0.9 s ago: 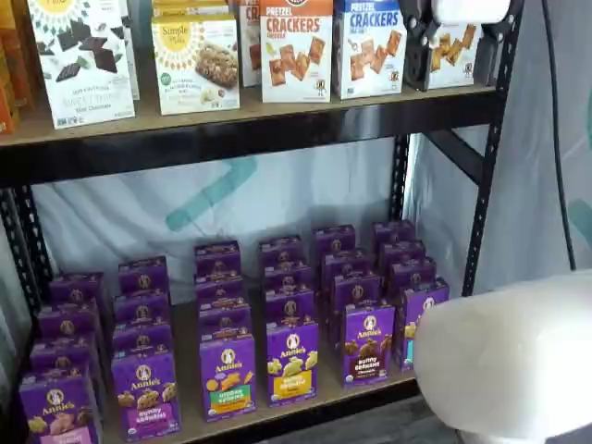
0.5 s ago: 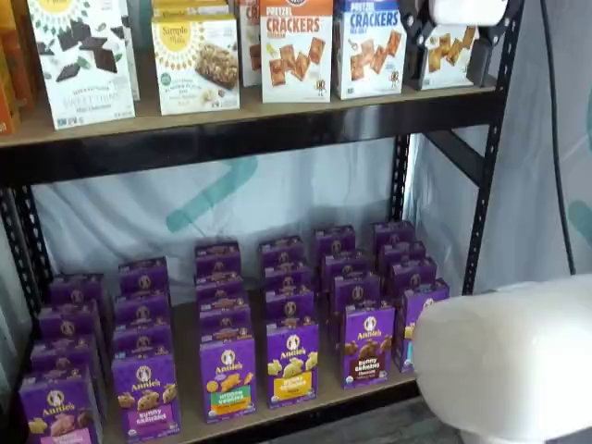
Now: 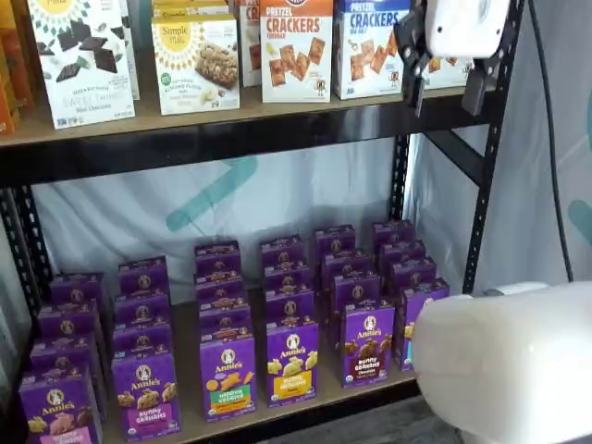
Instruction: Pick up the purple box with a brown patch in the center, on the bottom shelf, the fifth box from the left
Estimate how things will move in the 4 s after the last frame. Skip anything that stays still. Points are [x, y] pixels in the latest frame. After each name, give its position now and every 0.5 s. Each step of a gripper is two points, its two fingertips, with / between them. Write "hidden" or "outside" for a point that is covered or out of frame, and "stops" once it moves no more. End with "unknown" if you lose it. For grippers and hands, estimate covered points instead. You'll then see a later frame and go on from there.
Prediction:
robot gripper: [416, 116]/[473, 115] [400, 166]/[458, 166] [388, 214]/[443, 213] [382, 265]/[434, 260] [382, 319]/[430, 310] [378, 363]/[426, 351] [374, 377]/[420, 364] [367, 383]/[411, 371] [359, 378]/[401, 369]

